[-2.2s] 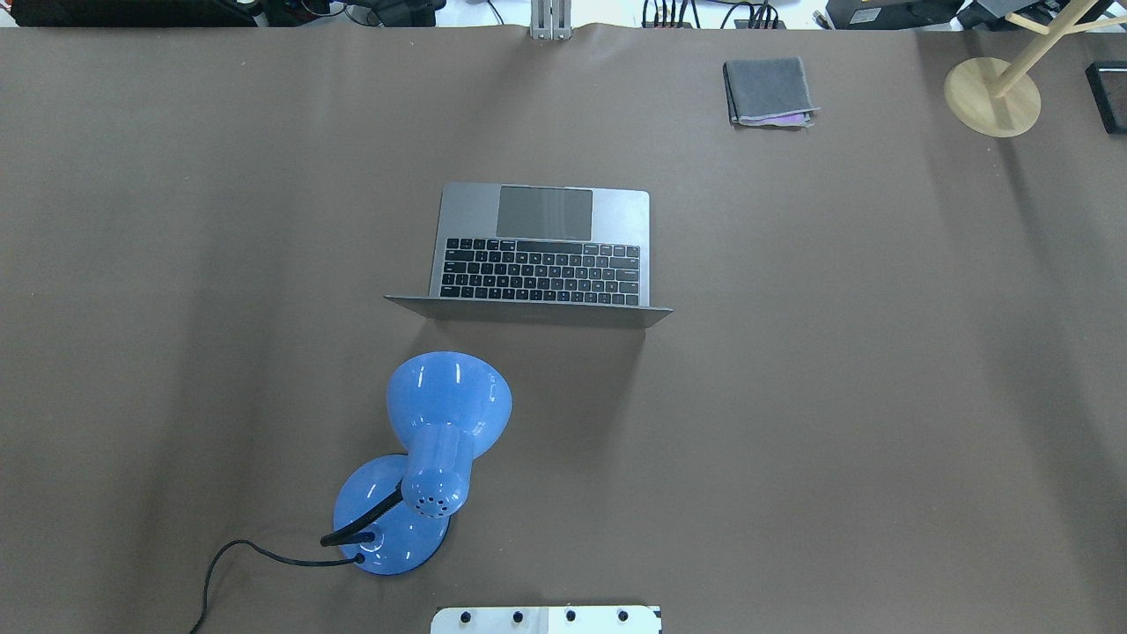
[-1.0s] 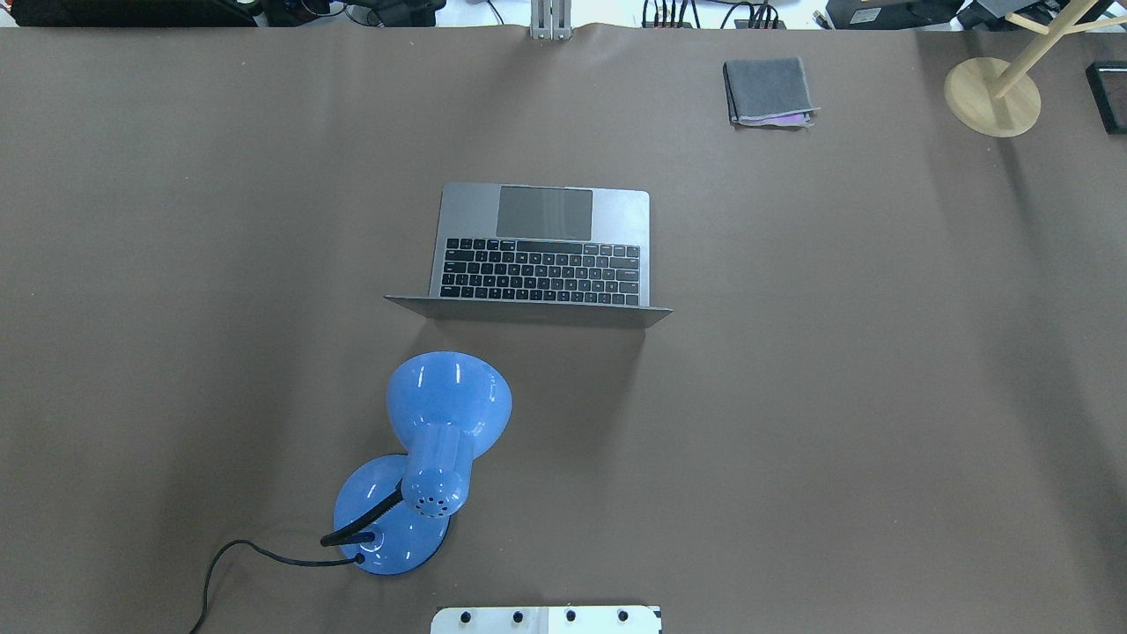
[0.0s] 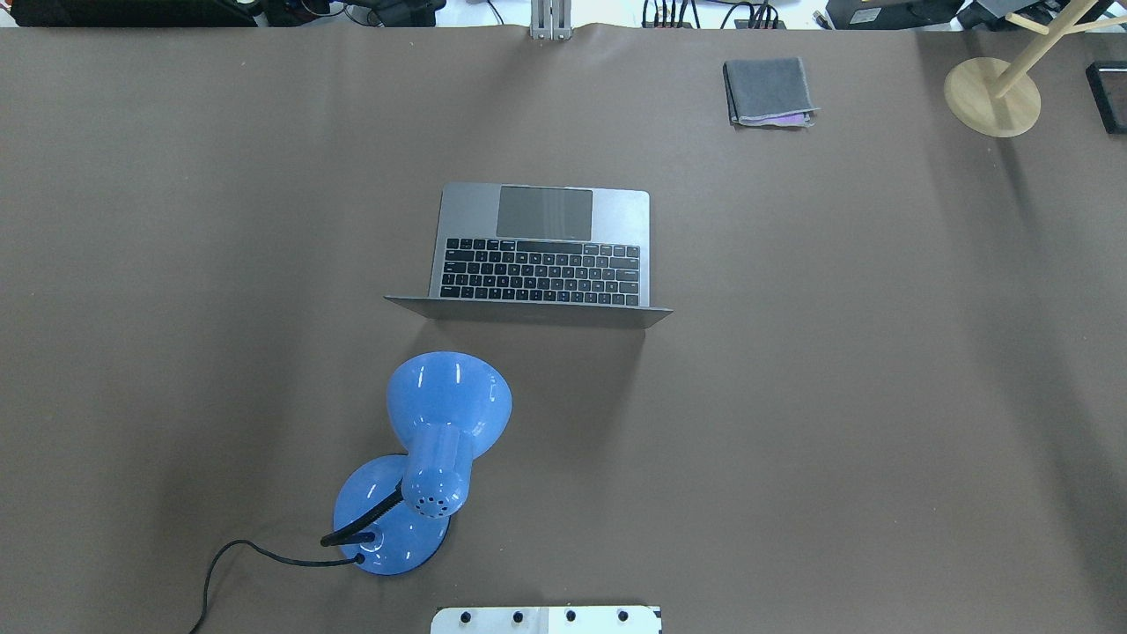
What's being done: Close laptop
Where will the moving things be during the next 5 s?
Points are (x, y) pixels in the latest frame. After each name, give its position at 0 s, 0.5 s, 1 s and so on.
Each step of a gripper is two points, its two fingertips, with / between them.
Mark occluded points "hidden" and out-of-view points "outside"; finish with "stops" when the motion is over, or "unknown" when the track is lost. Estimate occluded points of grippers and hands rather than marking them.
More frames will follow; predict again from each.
robot's left gripper: outside outside outside (36, 237)/(36, 237) (174, 301)/(174, 301) (277, 328)/(277, 328) (385, 369)/(385, 369) (410, 372)/(410, 372) (416, 367)/(416, 367) (417, 340)/(417, 340) (411, 314)/(411, 314)
robot's right gripper: outside outside (1102, 286)/(1116, 283) (972, 318)/(972, 318) (856, 338)/(856, 338) (753, 361)/(753, 361) (703, 369)/(703, 369) (668, 351)/(668, 351) (666, 338)/(666, 338) (671, 328)/(671, 328) (664, 324)/(664, 324)

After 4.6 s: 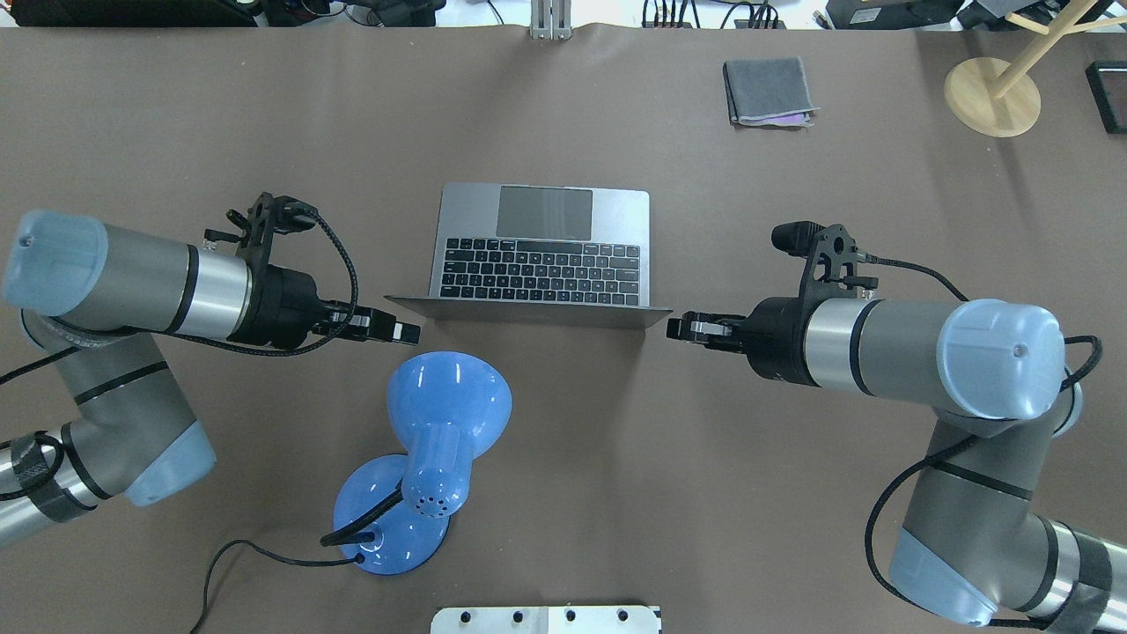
robot's left gripper: (416, 334)/(416, 334) (411, 309)/(411, 309) (414, 289)/(414, 289) (420, 273)/(420, 273) (433, 250)/(433, 250) (432, 217)/(432, 217) (438, 194)/(438, 194) (438, 184)/(438, 184) (444, 198)/(444, 198) (433, 173)/(433, 173) (306, 140)/(337, 141)
robot's right gripper: (670, 327)/(670, 327) (663, 322)/(663, 322) (657, 286)/(657, 286) (654, 229)/(654, 229) (650, 204)/(650, 204) (650, 204)/(650, 204) (651, 205)/(651, 205) (652, 207)/(652, 207) (656, 212)/(656, 212) (665, 192)/(665, 192) (780, 170)/(793, 172)

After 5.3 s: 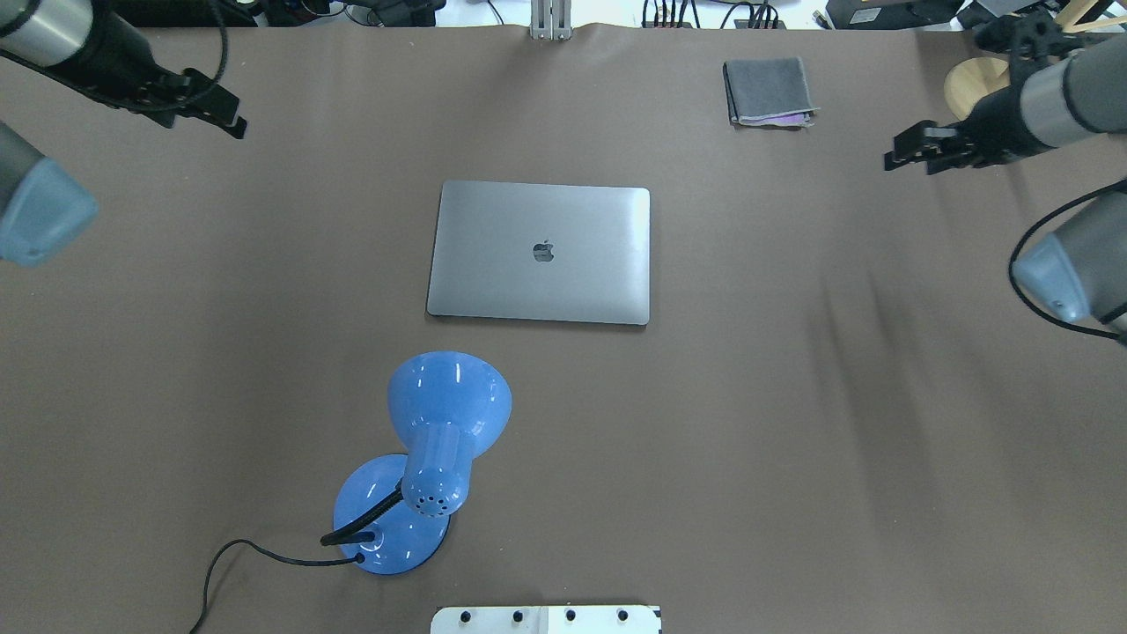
robot's left gripper: (168, 119)/(232, 131) outside outside outside outside outside outside stops
robot's right gripper: (895, 165)/(932, 167) (1103, 204)/outside outside outside outside outside outside outside outside outside outside

